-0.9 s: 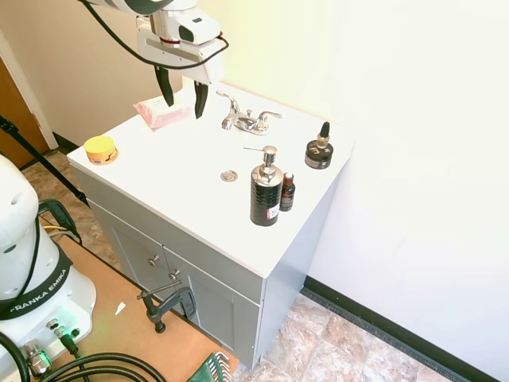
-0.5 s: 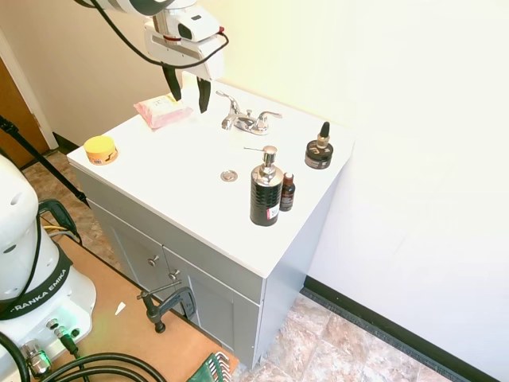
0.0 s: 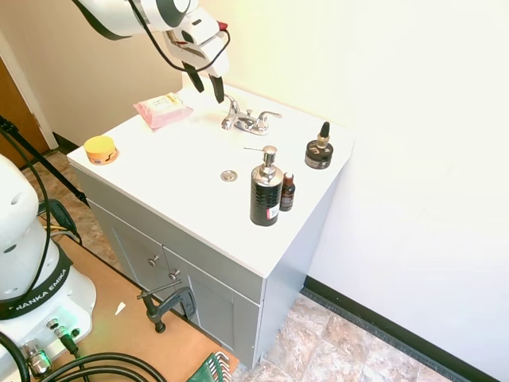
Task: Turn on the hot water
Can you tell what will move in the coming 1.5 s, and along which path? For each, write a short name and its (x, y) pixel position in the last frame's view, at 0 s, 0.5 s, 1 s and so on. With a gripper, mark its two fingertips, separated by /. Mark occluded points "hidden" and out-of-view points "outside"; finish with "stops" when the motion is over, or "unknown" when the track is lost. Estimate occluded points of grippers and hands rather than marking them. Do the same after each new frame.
white robot gripper with black fingers: (200, 92)/(220, 103) (217, 87)/(235, 96) (221, 91)/(238, 100) (221, 103)/(238, 109)

